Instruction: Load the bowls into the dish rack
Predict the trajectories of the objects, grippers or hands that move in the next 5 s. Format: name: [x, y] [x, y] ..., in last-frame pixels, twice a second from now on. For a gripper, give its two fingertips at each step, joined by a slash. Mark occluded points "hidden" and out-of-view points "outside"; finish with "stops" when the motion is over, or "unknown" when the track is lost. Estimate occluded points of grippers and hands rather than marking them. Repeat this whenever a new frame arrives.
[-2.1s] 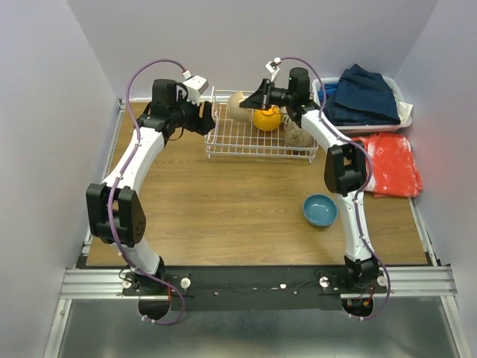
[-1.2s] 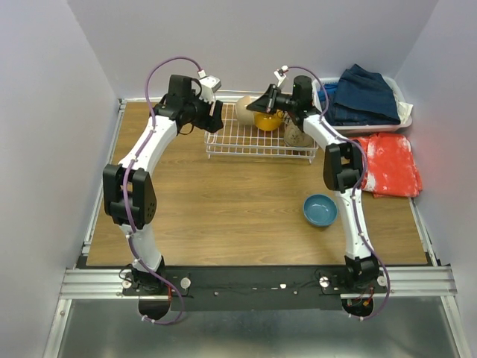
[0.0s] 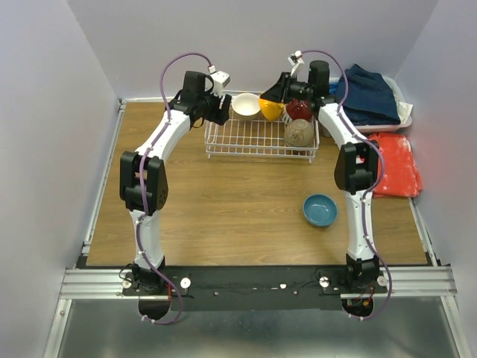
beige bowl with white inside: [246, 106] [245, 105] [245, 105] [244, 106] [235, 113] [235, 115] [240, 114] [245, 112] [251, 111] [263, 109] [268, 110]
yellow bowl: [271, 108] [271, 109] hidden hidden [261, 113] [260, 114] [262, 113] [265, 113] stops
robot's left gripper: [212, 110]/[227, 117] [180, 109]/[198, 116] [179, 120]/[197, 126] [179, 120]/[197, 127] [179, 122]/[197, 128] [181, 124]/[200, 130] [204, 112]/[219, 119] [224, 118]/[229, 121] [232, 115]/[238, 118] [242, 104]/[249, 108] [248, 104]/[258, 109]
robot's right gripper: [260, 98]/[263, 97] [237, 117]/[244, 107] [239, 118]/[245, 107] [237, 117]/[237, 117] [229, 117]/[229, 117] [230, 112]/[230, 112] [241, 106]/[241, 106] [250, 102]/[250, 102] [251, 101]/[251, 101] [274, 96]/[278, 96] [284, 95]/[289, 95]

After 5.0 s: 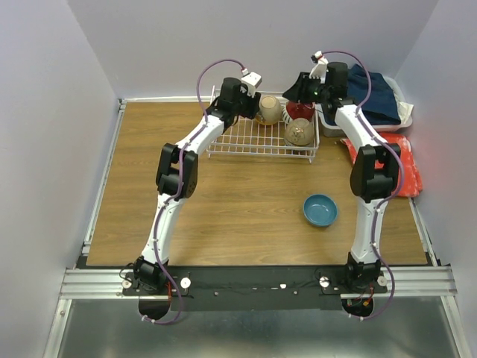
blue bowl: [320, 210] [320, 210] [320, 210] [320, 210] [320, 210] [316, 203] [290, 145] [257, 119] [244, 123] [243, 127] [243, 128]
robot's left gripper: [248, 104]/[258, 109] [206, 100]/[221, 107] [193, 124]/[209, 131] [188, 124]/[205, 132] [183, 128]/[200, 136] [179, 128]/[197, 136] [186, 112]/[203, 120] [196, 113]/[213, 120] [207, 104]/[222, 111] [212, 107]/[227, 114] [218, 111]/[232, 118]
robot's right gripper: [284, 95]/[289, 95] [303, 137]/[310, 130] [303, 208]/[310, 199] [294, 207]/[306, 202] [293, 210]/[304, 209] [301, 210]/[301, 210] [277, 145]/[277, 145] [246, 121]/[246, 121] [239, 123]/[239, 123] [240, 127]/[240, 127] [241, 133]/[242, 134]

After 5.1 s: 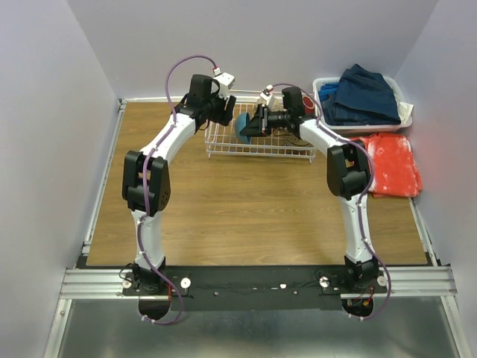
blue bowl: [243, 128] [251, 124] [254, 119] [255, 116] [253, 116] [252, 117] [251, 120] [254, 127] [258, 133] [266, 138] [267, 138]
robot's left gripper: [218, 111]/[232, 117] [225, 115]/[238, 122] [236, 117]/[249, 124] [235, 108]/[249, 115] [235, 92]/[250, 99] [230, 97]/[245, 102] [227, 106]/[242, 111] [227, 105]/[242, 110] [227, 102]/[242, 107] [223, 98]/[239, 105] [177, 97]/[202, 104]
robot's right gripper: [241, 134]/[243, 136] [252, 132]/[254, 134] [261, 134]/[267, 137] [264, 129]/[270, 131] [265, 119]/[272, 121] [261, 118]/[267, 120] [252, 124]/[253, 125] [253, 137]/[254, 138] [259, 139]/[265, 142] [271, 140]/[287, 141] [309, 103]/[334, 103]

